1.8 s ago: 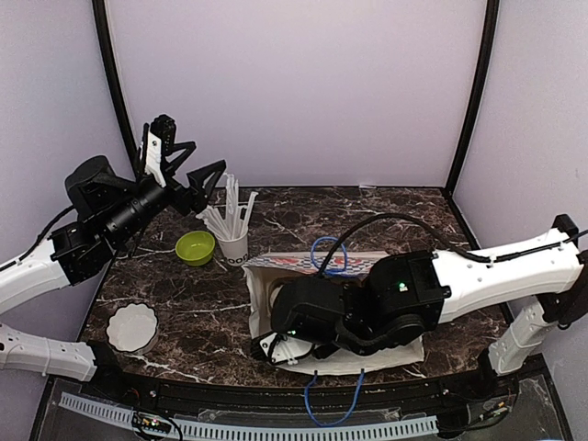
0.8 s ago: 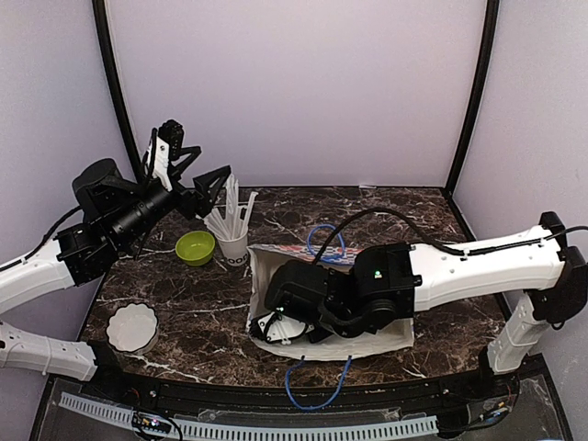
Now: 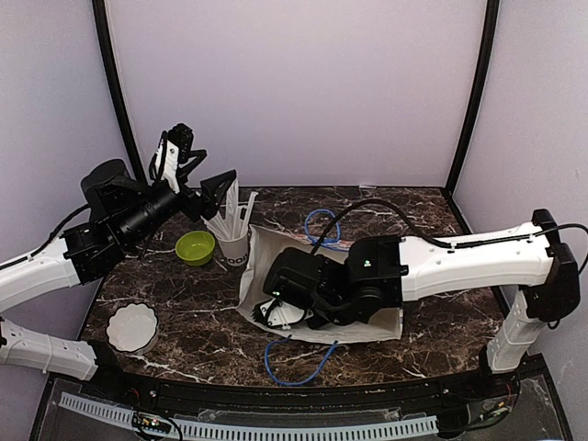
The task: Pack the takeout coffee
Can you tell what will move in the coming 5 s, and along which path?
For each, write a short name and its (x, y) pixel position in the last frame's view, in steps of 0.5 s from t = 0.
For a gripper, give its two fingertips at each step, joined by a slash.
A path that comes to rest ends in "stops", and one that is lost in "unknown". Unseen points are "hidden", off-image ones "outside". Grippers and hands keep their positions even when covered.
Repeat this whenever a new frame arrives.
checkered paper bag: (322, 289) (322, 285) (323, 280) (323, 285) (324, 266) (332, 263) (336, 264) stops
robot's left gripper: (205, 153)/(235, 174) (209, 156)/(238, 177) (214, 160)/(243, 181) (218, 164)/(246, 185) (217, 165)/(246, 187) (215, 163)/(244, 185) (215, 164)/(244, 185) (215, 164)/(244, 185) (217, 165)/(246, 187) (219, 166)/(247, 188) (222, 169)/(250, 192)
robot's right gripper: (312, 301)/(300, 270) (312, 298)/(301, 267) (310, 294)/(299, 264) (308, 299)/(297, 269) (307, 284)/(298, 254) (308, 276)/(304, 247) (312, 269)/(311, 243) (316, 272)/(314, 248) (319, 276)/(316, 253) (318, 277)/(316, 252) (317, 281)/(313, 245)

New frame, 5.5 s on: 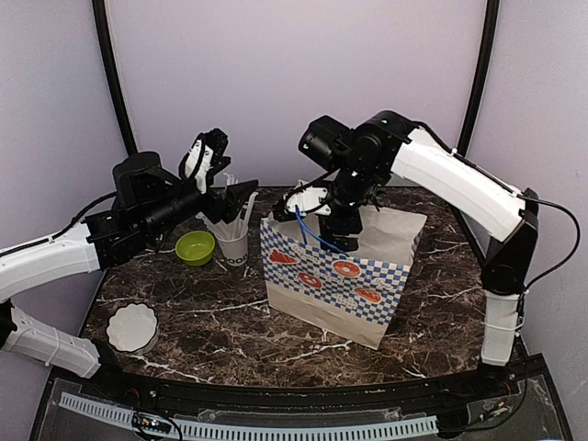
checkered paper bag: (340, 266) (340, 266) (340, 266) (339, 259) (337, 248) (326, 288) (335, 263) (343, 240) (348, 237) stops
coffee cup with black lid: hidden hidden hidden hidden (315, 257) (307, 276) hidden hidden hidden hidden hidden
coffee cup with black lid: hidden hidden hidden hidden (359, 270) (354, 291) hidden hidden hidden hidden hidden
robot's left gripper: (229, 160)/(257, 183) (228, 151)/(256, 174) (230, 156)/(256, 177) (232, 159)/(257, 179) (226, 154)/(251, 175) (221, 151)/(247, 171) (221, 148)/(247, 166) (207, 159)/(232, 169) (214, 149)/(233, 154) (233, 165)/(249, 169) (233, 174)/(245, 178)
robot's right gripper: (325, 256)/(321, 215) (360, 205)/(359, 162) (383, 215)/(385, 188) (360, 198)/(360, 198) (348, 203)/(348, 203) (338, 257)/(338, 257) (345, 229)/(345, 229) (350, 203)/(357, 184) (409, 183)/(424, 156) (423, 220)/(440, 200) (420, 231)/(435, 210)

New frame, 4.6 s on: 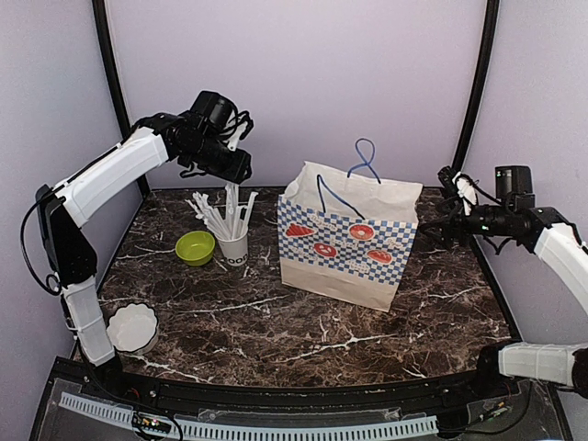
white wrapped straw: (234, 218) (234, 218) (234, 218) (234, 209) (243, 146) (304, 133) (382, 208) hidden hidden hidden hidden
robot's left gripper: (233, 170)/(248, 174) (233, 176)/(244, 179) (236, 179)/(240, 181) (236, 180)/(237, 181) (222, 105)/(223, 105) (270, 79)/(270, 79) (359, 169)/(360, 169) (330, 142)/(347, 148) (232, 152)/(249, 157) (246, 187)/(260, 196) (249, 189)/(254, 192)
robot's right gripper: (421, 228)/(437, 208) (420, 230)/(435, 209) (420, 231)/(435, 210) (420, 231)/(435, 210) (418, 233)/(433, 212) (418, 233)/(434, 212) (419, 233)/(434, 212) (419, 234)/(434, 212) (417, 237)/(433, 216) stops

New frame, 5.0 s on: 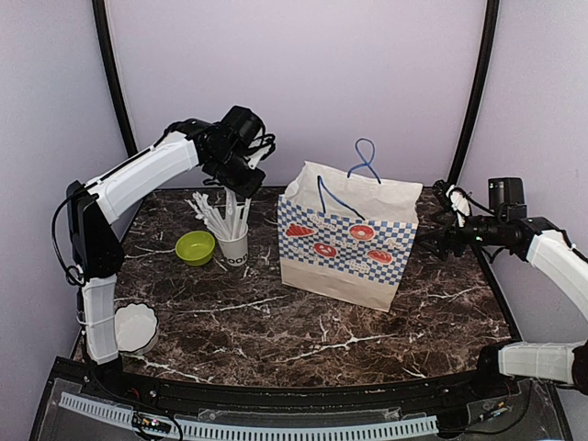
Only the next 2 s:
white wrapped straw: (243, 226) (243, 210) (235, 152) (306, 155) (378, 204)
robot's left gripper: (249, 189)/(254, 192) (251, 182)/(251, 182) (223, 116)/(224, 116) (243, 80)/(243, 80) (348, 158)/(349, 158)

